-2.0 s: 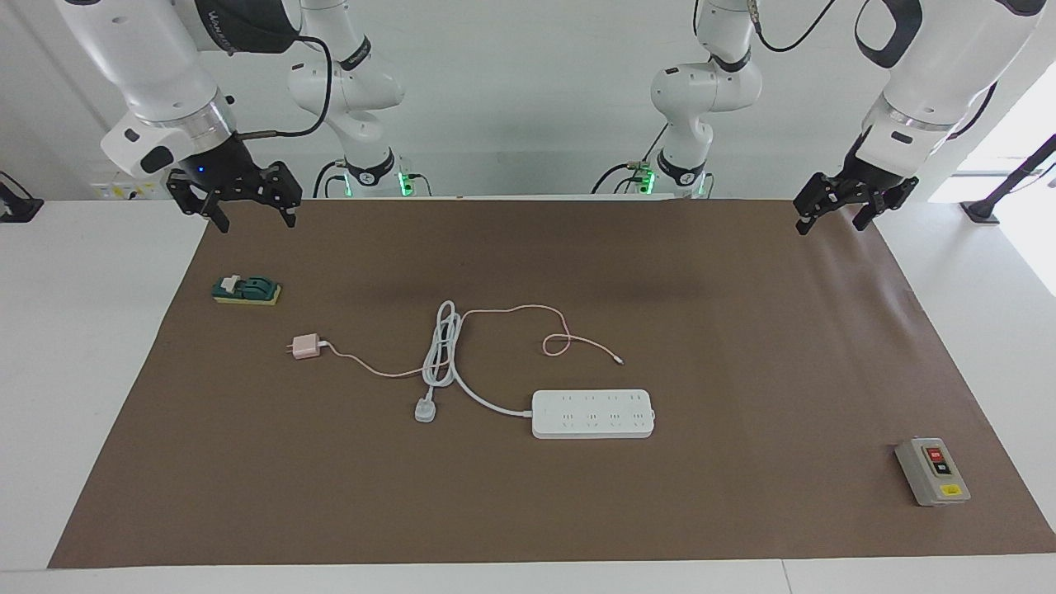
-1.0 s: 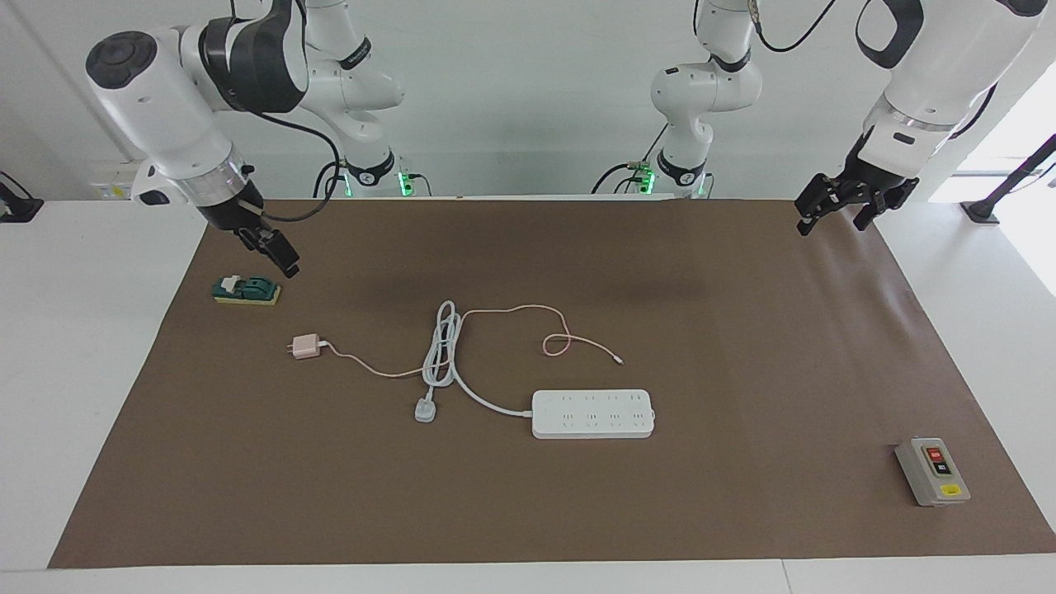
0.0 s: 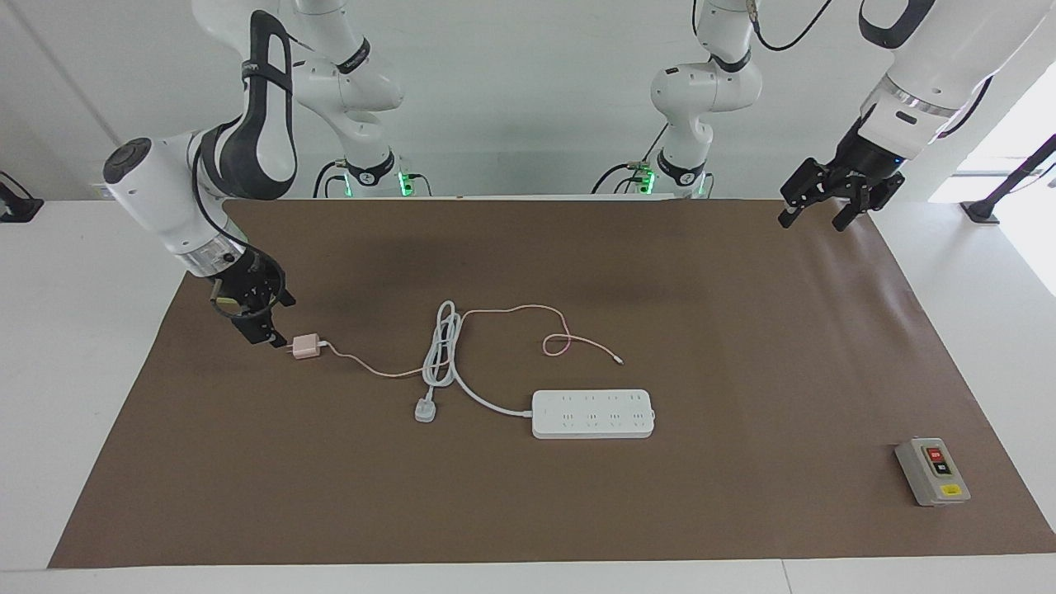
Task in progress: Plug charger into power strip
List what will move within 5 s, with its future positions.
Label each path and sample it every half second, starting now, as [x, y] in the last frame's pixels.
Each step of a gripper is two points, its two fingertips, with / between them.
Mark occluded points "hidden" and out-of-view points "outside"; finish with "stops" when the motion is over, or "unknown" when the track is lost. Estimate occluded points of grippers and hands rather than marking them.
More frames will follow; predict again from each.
pink charger with cable: [305, 346] [305, 346] [305, 346] [305, 346] [305, 346] [305, 346] [305, 346] [305, 346] [305, 346] [305, 343] [331, 343]
robot's left gripper: [785, 222]/[834, 225] [734, 253]/[770, 271] [716, 277]/[725, 305] [668, 265]/[661, 289] [625, 258]/[618, 291] [614, 265]/[609, 301] [626, 267]/[619, 305] [634, 275]/[624, 303] [637, 287]/[622, 291] [639, 292]/[623, 290] [645, 294]/[628, 287]
robot's right gripper: [290, 307]/[282, 344] [285, 321]/[275, 357] [302, 331]/[294, 365] [317, 326]/[313, 361] [303, 331]/[298, 368] [307, 329]/[305, 366] [313, 329]/[312, 364] [308, 329]/[307, 365] [307, 330]/[306, 363] [305, 339]/[304, 357] [328, 340]/[326, 361]

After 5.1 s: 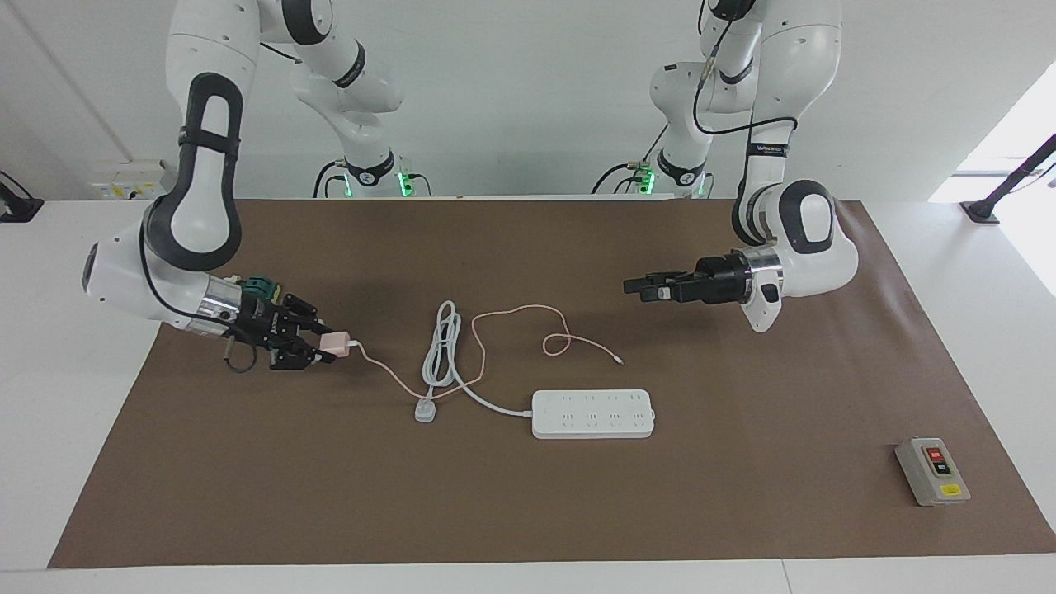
pink charger with cable: [335, 343] [440, 298] [549, 291] [594, 298] [604, 301] [613, 293] stops
robot's left gripper: [644, 294]/[628, 287] [645, 295]/[629, 295] [636, 291]/[627, 313] [630, 290]/[623, 317] [628, 293]/[623, 323] [628, 291]/[623, 322] [625, 288]/[619, 319] [624, 287]/[618, 318] [623, 285]/[618, 316] [615, 285]/[611, 306] [611, 283]/[608, 295]
robot's right gripper: [337, 336]/[336, 358] [436, 291]/[439, 312] [553, 281]/[558, 300] [587, 300]/[592, 321] [604, 288]/[609, 309] stops

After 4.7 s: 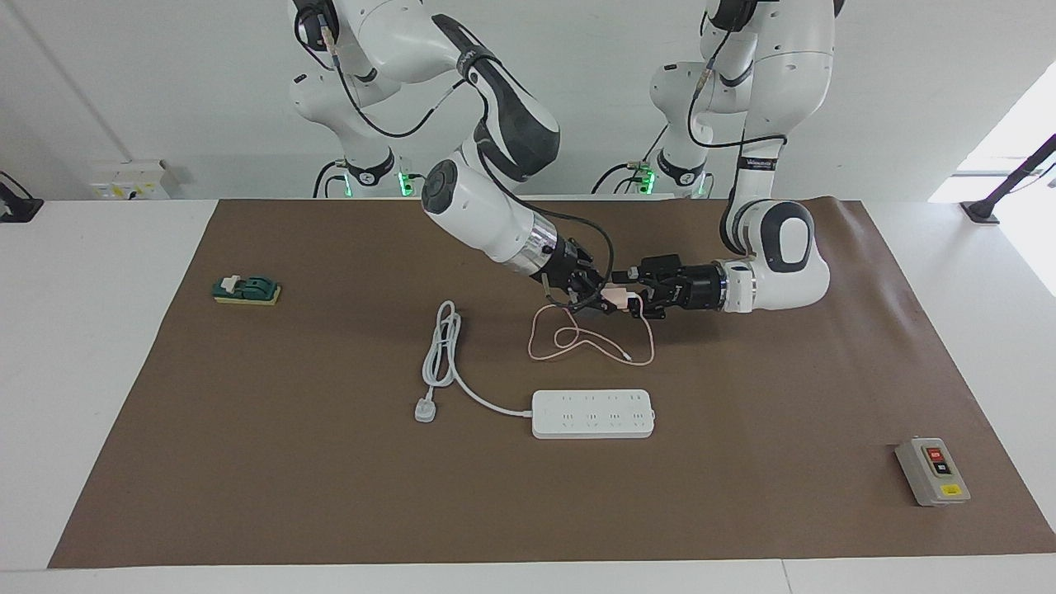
pink charger with cable: [614, 297] [615, 297] [642, 302] [698, 289] [765, 251] [823, 219] [865, 206] [848, 205] [828, 214] [738, 242] [693, 299]
robot's left gripper: [614, 281]/[610, 301] [610, 290]/[610, 290] [622, 292]/[622, 293] [701, 289]/[701, 289] [757, 238]/[758, 239] [822, 205]/[823, 205] [861, 199]/[861, 199] [837, 198]/[837, 198] [831, 206]/[831, 206] [724, 242]/[724, 241] [680, 301]/[680, 300]
robot's right gripper: [606, 288]/[611, 309] [606, 288]/[611, 309] [610, 288]/[616, 311] [575, 287]/[589, 326] [442, 276]/[481, 296] [318, 236]/[372, 239] [297, 218]/[355, 217] [287, 223]/[345, 222] [271, 225]/[329, 225] [258, 226]/[317, 226] [235, 228]/[294, 227]

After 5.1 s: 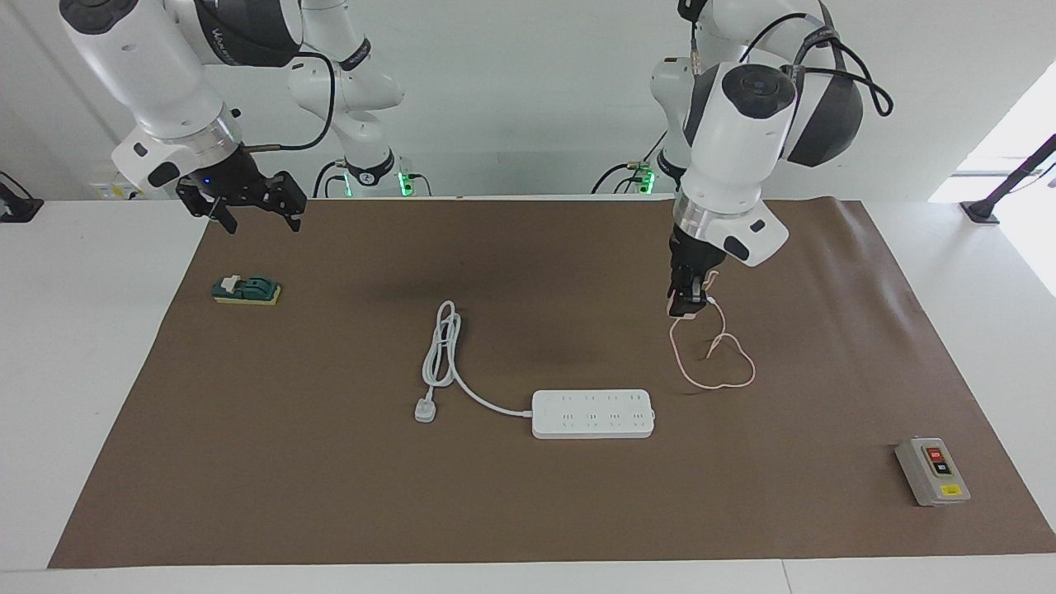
pink charger with cable: [688, 307] [671, 340] [659, 364] [650, 386] [649, 394] [646, 397] [642, 395] stops
robot's left gripper: [677, 306]/[677, 305] [660, 339]/[660, 338] [648, 365]/[648, 365] [643, 383]/[643, 382] [641, 393]/[641, 393] [637, 395]/[637, 394] stops

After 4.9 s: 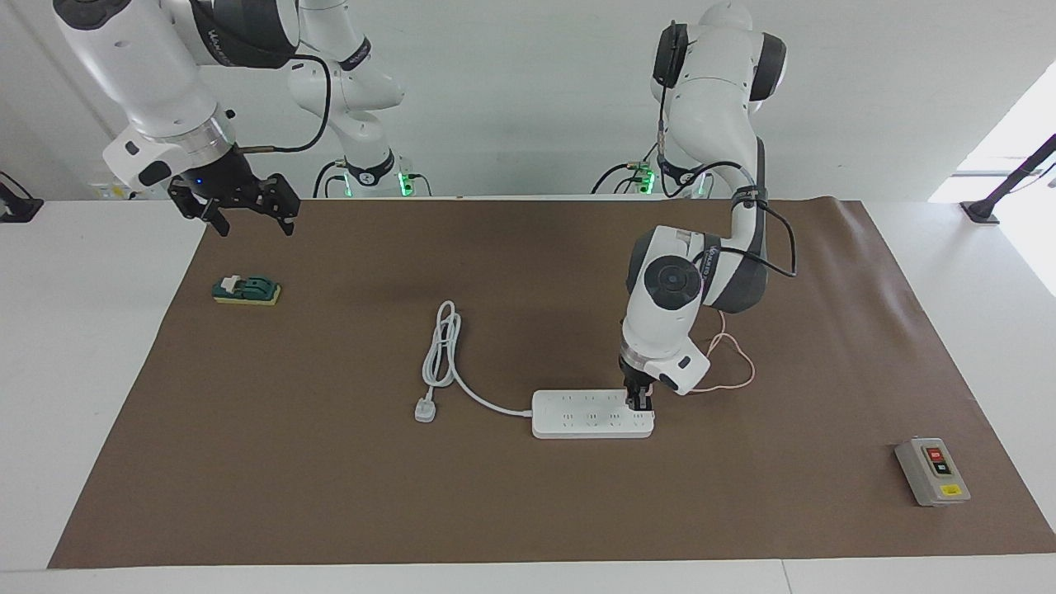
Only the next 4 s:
robot's left gripper: [631, 394]/[631, 393] [630, 394]/[630, 394] [662, 387]/[657, 343] [803, 308]/[808, 267] [929, 205]/[961, 181] [898, 156]/[940, 141] [826, 178]/[878, 168] [804, 180]/[860, 177] [790, 183]/[846, 182]

